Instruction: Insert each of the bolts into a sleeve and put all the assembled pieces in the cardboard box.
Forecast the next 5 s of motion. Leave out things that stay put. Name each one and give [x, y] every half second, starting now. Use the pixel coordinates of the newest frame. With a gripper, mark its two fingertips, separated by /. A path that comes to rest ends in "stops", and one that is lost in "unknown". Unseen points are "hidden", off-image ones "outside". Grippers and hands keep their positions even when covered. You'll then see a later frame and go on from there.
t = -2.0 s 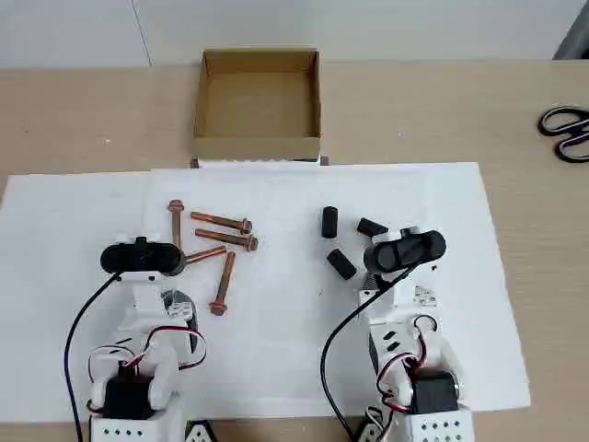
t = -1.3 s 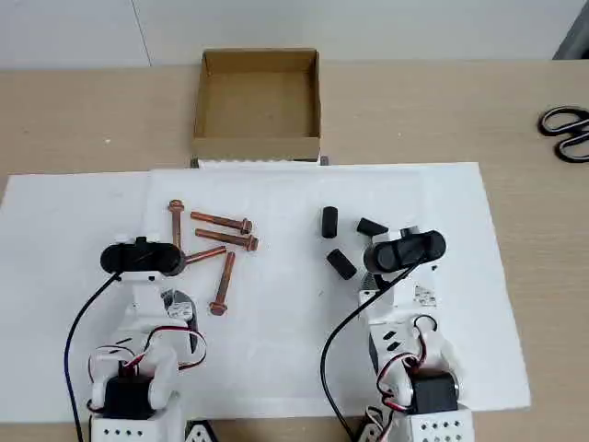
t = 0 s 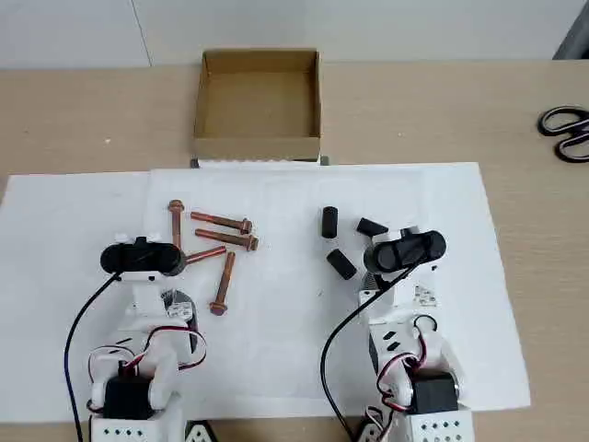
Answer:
right gripper: [373, 255]/[381, 253] [373, 255]/[381, 253] [371, 256]/[379, 254] [368, 256]/[377, 254] [366, 257]/[375, 254] [375, 248]/[384, 246] [420, 253]/[429, 255] [420, 269]/[432, 273] [400, 265]/[419, 268] [372, 243]/[396, 244] [331, 218]/[360, 217]

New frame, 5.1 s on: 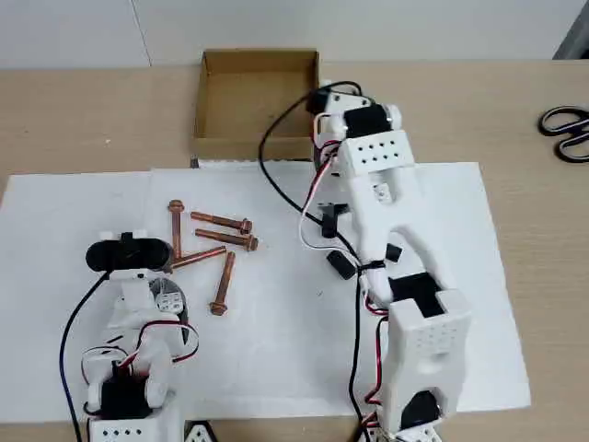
black sleeve: [329, 222] [329, 222] [329, 222] [329, 222] [328, 224] [328, 215] [382, 215] [415, 244] [430, 250] stops
left gripper: [156, 250]/[165, 250] [156, 250]/[165, 250] [156, 250]/[165, 250] [156, 250]/[165, 250] [156, 250]/[165, 250] [156, 250]/[165, 250] [136, 241]/[158, 241] [144, 195]/[169, 195] [155, 210]/[182, 207] [163, 219]/[187, 215] [163, 220]/[184, 217]
right gripper: [323, 213]/[352, 211] [312, 218]/[342, 215] [314, 222]/[341, 219] [316, 226]/[340, 222] [318, 226]/[337, 222] [318, 217]/[337, 214] [372, 215]/[392, 215] [405, 240]/[425, 243] [420, 246]/[440, 250] stops

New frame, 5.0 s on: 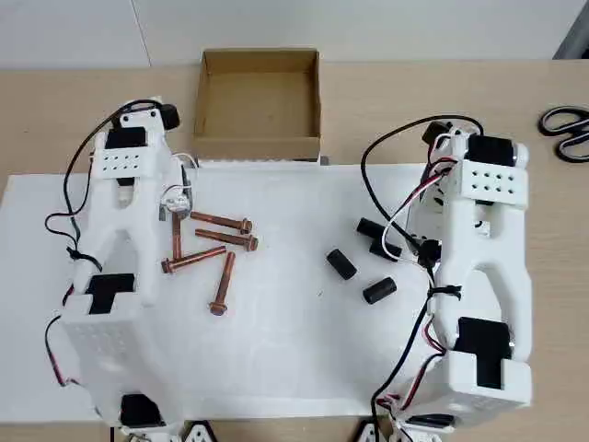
copper bolt: [176, 229] [171, 230] [171, 230] [171, 228] [172, 216] [190, 198] [200, 230] [199, 221] [204, 226] [230, 238] [256, 251]
left gripper: [163, 220]/[184, 217] [158, 225]/[177, 223] [160, 220]/[178, 218] [163, 220]/[177, 218] [166, 206]/[179, 205] [183, 184]/[197, 185] [189, 204]/[203, 206] [183, 203]/[201, 199] [180, 205]/[201, 199] [206, 219]/[228, 214] [231, 232]/[255, 229]
right gripper: [420, 246]/[440, 250] [420, 246]/[440, 250] [420, 246]/[440, 250] [420, 246]/[440, 250] [419, 246]/[440, 250] [418, 245]/[438, 249] [403, 269]/[424, 267] [354, 265]/[375, 258] [339, 276]/[359, 267] [321, 286]/[341, 276] [303, 295]/[324, 284]

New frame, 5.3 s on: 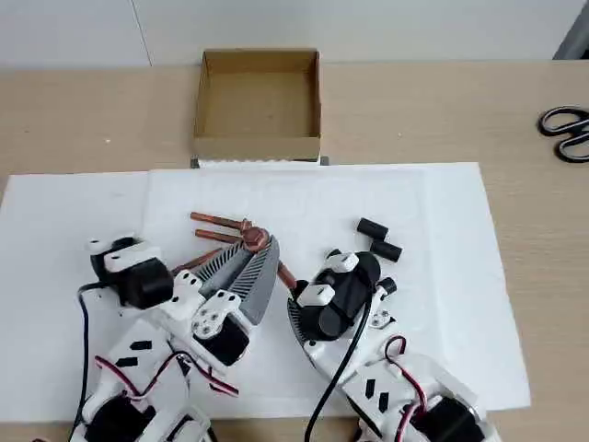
black sleeve: [304, 296] [304, 297] [304, 297] hidden hidden hidden hidden hidden hidden hidden [387, 247]
copper bolt: [271, 259] [280, 263] [290, 274] [295, 292] [294, 300] [294, 303] [294, 309] [294, 309] [318, 292] [352, 266] [386, 239]
left gripper: [247, 240]/[271, 239] [256, 244]/[282, 244] [268, 256]/[292, 259] [275, 276]/[298, 284] [274, 284]/[297, 294] [276, 283]/[298, 297] [282, 281]/[304, 308] [281, 276]/[299, 305] [193, 231]/[212, 236] [191, 237]/[206, 240] [190, 242]/[200, 245]
right gripper: [293, 301]/[313, 289] [293, 302]/[313, 290] [293, 307]/[313, 295] [292, 317]/[312, 304] [289, 320]/[309, 307] [289, 320]/[309, 307] [287, 321]/[307, 308] [286, 321]/[306, 308] [309, 301]/[329, 291] [341, 274]/[364, 267] [374, 248]/[398, 243]

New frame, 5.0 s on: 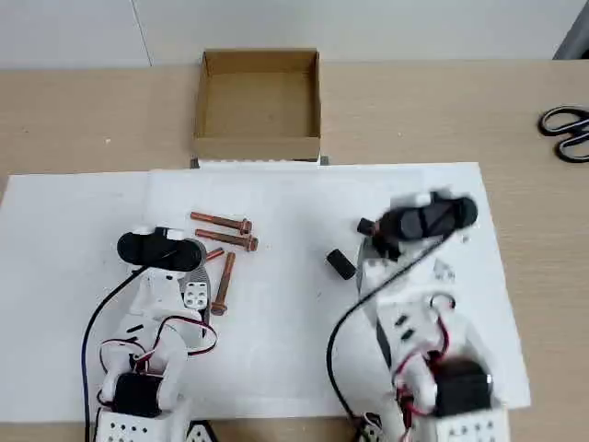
black sleeve: [387, 247] [353, 141] [310, 87] [300, 96] [294, 102] hidden hidden hidden [306, 129] stops
copper bolt: [386, 239] [354, 135] [310, 79] [300, 90] [295, 104] hidden [302, 117] hidden [302, 117] stops
right gripper: [374, 248]/[398, 243] [342, 145]/[364, 138] [301, 90]/[320, 85] [292, 100]/[310, 95] [286, 107]/[308, 100] [285, 95]/[314, 87] [296, 116]/[325, 107] [296, 175]/[325, 167] [317, 237]/[345, 224] [327, 258]/[354, 242] [328, 264]/[354, 247]

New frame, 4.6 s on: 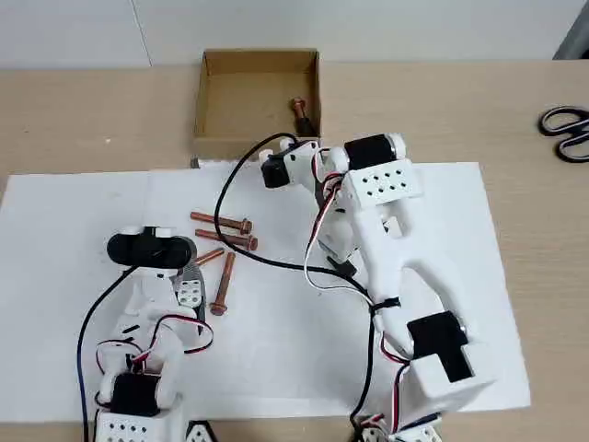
black sleeve: [341, 264] [341, 264] [341, 264] [343, 264] [345, 263] [345, 251] [386, 259] [425, 298] [445, 308] stops
left gripper: [180, 240]/[190, 242] [180, 240]/[190, 242] [180, 240]/[190, 242] [180, 240]/[190, 242] [180, 240]/[190, 242] [180, 240]/[190, 242] [176, 240]/[186, 241] [165, 235]/[175, 237] [171, 214]/[181, 216] [173, 227]/[182, 235] [182, 203]/[190, 214]
right gripper: [329, 261]/[354, 244] [328, 264]/[353, 248] [329, 266]/[353, 250] [331, 267]/[352, 253] [334, 267]/[352, 255] [335, 256]/[353, 244] [376, 261]/[396, 254] [414, 298]/[436, 296] [433, 306]/[456, 308] stops

